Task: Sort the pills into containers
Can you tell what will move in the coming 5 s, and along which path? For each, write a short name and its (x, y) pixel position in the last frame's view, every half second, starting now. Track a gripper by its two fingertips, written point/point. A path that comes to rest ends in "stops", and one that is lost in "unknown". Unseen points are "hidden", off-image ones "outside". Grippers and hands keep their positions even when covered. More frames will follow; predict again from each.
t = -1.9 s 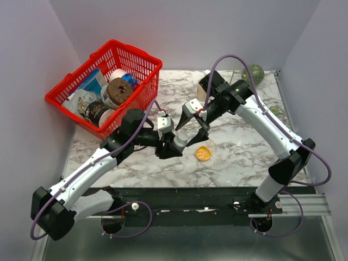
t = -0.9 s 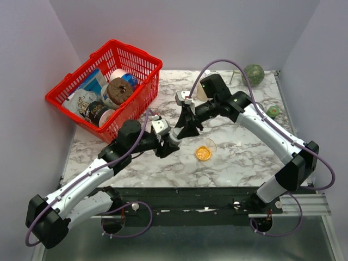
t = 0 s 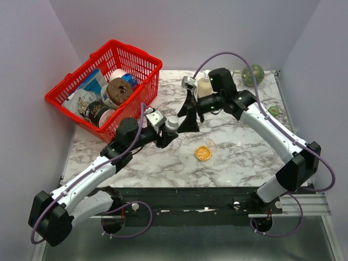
white-capped pill bottle: (171, 127) (177, 141) (178, 143) (177, 142) (175, 135) (175, 133) (179, 141) (181, 145) (180, 147) (176, 135) (177, 143)
robot's left gripper: (172, 126)/(178, 134) (181, 141)/(182, 152) (183, 144)/(183, 154) (182, 142)/(183, 153) (175, 132)/(181, 140) (177, 130)/(183, 139) (184, 142)/(185, 153) (184, 145)/(185, 156) (182, 146)/(183, 156) (178, 134)/(182, 144) (180, 141)/(182, 152)
robot's right gripper: (177, 130)/(178, 116) (189, 140)/(178, 119) (184, 146)/(175, 133) (183, 145)/(177, 136) (174, 133)/(175, 125) (178, 127)/(180, 111) (189, 148)/(176, 127) (186, 149)/(177, 136) (184, 148)/(179, 139) (177, 139)/(178, 126) (195, 150)/(183, 128)

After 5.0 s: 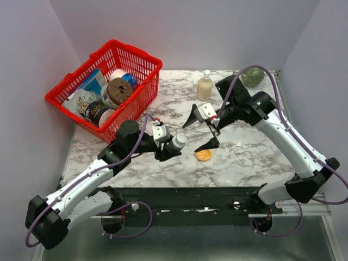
white-capped pill bottle: (177, 144) (180, 146) (181, 148) (179, 144) (176, 135) (180, 143) (181, 147) (179, 146) (173, 130) (179, 142) (180, 147)
robot's left gripper: (180, 141)/(182, 152) (182, 147)/(183, 157) (183, 147)/(184, 158) (180, 141)/(184, 151) (177, 130)/(183, 138) (183, 143)/(185, 154) (185, 147)/(186, 158) (182, 143)/(184, 154) (174, 126)/(181, 135) (181, 139)/(184, 150) (185, 146)/(185, 157)
robot's right gripper: (195, 150)/(183, 128) (190, 152)/(180, 139) (187, 151)/(181, 141) (182, 144)/(180, 136) (175, 137)/(177, 121) (191, 142)/(180, 120) (187, 152)/(178, 138) (182, 146)/(178, 138) (172, 132)/(176, 119) (191, 146)/(180, 124) (185, 150)/(179, 141)

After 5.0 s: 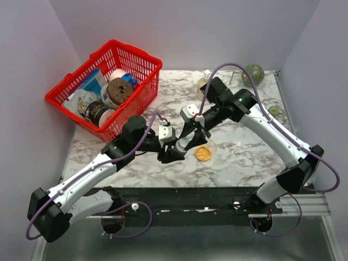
white-capped pill bottle: (181, 147) (176, 137) (176, 137) (179, 142) (179, 142) (191, 139) (213, 134) (256, 127) (265, 131) stops
robot's left gripper: (184, 145)/(185, 156) (178, 129)/(185, 138) (182, 139)/(185, 150) (184, 142)/(186, 153) (183, 141)/(186, 152) (180, 135)/(185, 150) (167, 126)/(177, 145) (163, 128)/(174, 145) (163, 128)/(174, 144) (171, 133)/(181, 142) (184, 151)/(185, 151)
robot's right gripper: (184, 149)/(179, 140) (173, 133)/(175, 122) (185, 143)/(176, 120) (182, 151)/(176, 138) (180, 149)/(175, 137) (182, 148)/(179, 136) (209, 132)/(213, 124) (253, 123)/(263, 120) (261, 127)/(273, 125) (251, 124)/(265, 113) (218, 138)/(220, 135)

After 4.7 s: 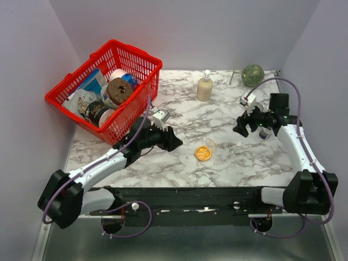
round orange pill container with clear hinged lid: (206, 151) (205, 152) (205, 154) (205, 156) (204, 158) (204, 158) (204, 158) (204, 160) (203, 162) stops
robot's left gripper: (176, 137)/(183, 142) (186, 155)/(187, 155) (193, 155)/(193, 156) (194, 155)/(195, 155) (187, 155)/(192, 157) (192, 160)/(196, 161) (194, 160)/(198, 161) (194, 161)/(198, 161) (195, 161)/(198, 162) (195, 160)/(199, 161) (190, 155)/(196, 156)
robot's right gripper: (234, 129)/(243, 117) (217, 138)/(219, 136) (211, 145)/(212, 143) (211, 146)/(212, 144) (213, 143)/(214, 141) (212, 147)/(213, 144) (211, 149)/(212, 146) (210, 151)/(210, 149) (208, 152)/(208, 151) (207, 158)/(207, 156) (206, 164)/(206, 159)

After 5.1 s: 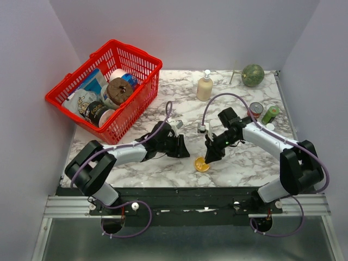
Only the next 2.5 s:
robot's left gripper: (185, 154)/(190, 155) (179, 156)/(183, 157) (175, 149)/(179, 150) (167, 142)/(176, 145) (150, 104)/(167, 114) (146, 105)/(164, 115)
robot's right gripper: (205, 162)/(205, 159) (202, 164)/(203, 162) (198, 165)/(198, 163) (200, 151)/(201, 145) (225, 103)/(240, 91) (232, 91)/(250, 85)

